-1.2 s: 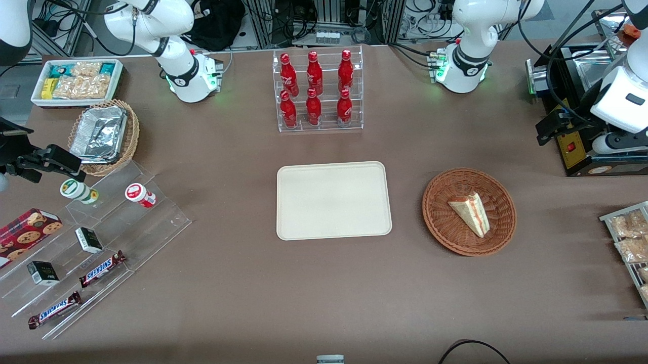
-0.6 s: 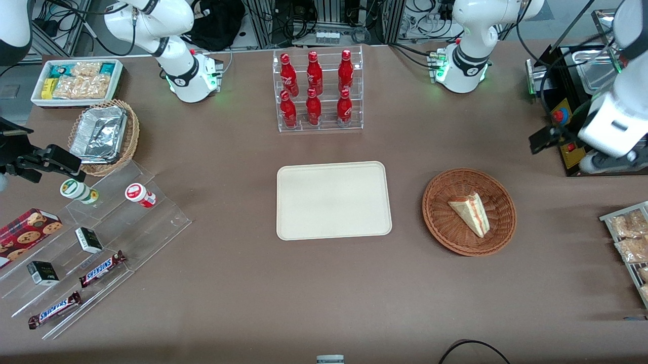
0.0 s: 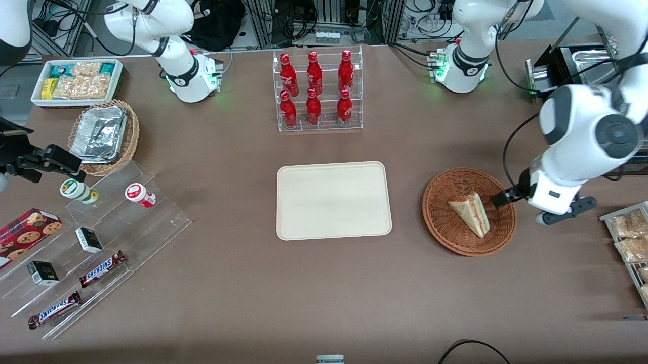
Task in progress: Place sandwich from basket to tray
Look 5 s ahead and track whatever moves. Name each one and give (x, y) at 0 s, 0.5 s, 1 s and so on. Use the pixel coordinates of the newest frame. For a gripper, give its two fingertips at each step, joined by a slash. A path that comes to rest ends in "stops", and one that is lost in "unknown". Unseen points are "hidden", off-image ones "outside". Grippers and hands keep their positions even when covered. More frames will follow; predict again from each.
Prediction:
triangular sandwich: (471, 213) (471, 213) (475, 215) (478, 216) (448, 212) (393, 204) (350, 200) (338, 199) stops
gripper: (496, 205)/(524, 193) (471, 208)/(491, 192) (463, 208)/(483, 193) (468, 211)/(476, 205) (467, 200)/(474, 196) (383, 184)/(387, 183) (345, 185)/(350, 185) (335, 188)/(339, 187) (329, 188)/(343, 187) (337, 176)/(368, 166) (412, 187)/(444, 170)

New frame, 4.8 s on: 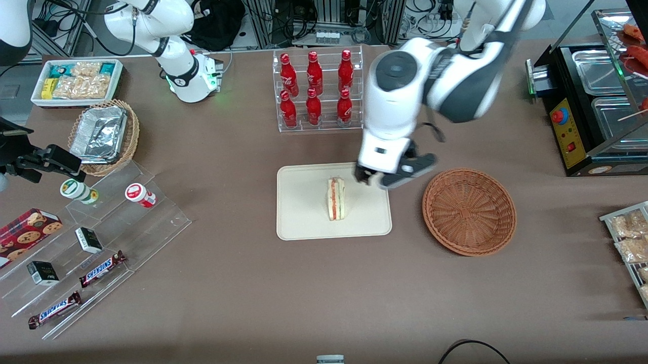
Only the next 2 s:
gripper: (370, 183)/(401, 168) (470, 179)/(506, 164) (514, 164)/(554, 156) (524, 149)/(565, 146) (525, 149)/(566, 149)

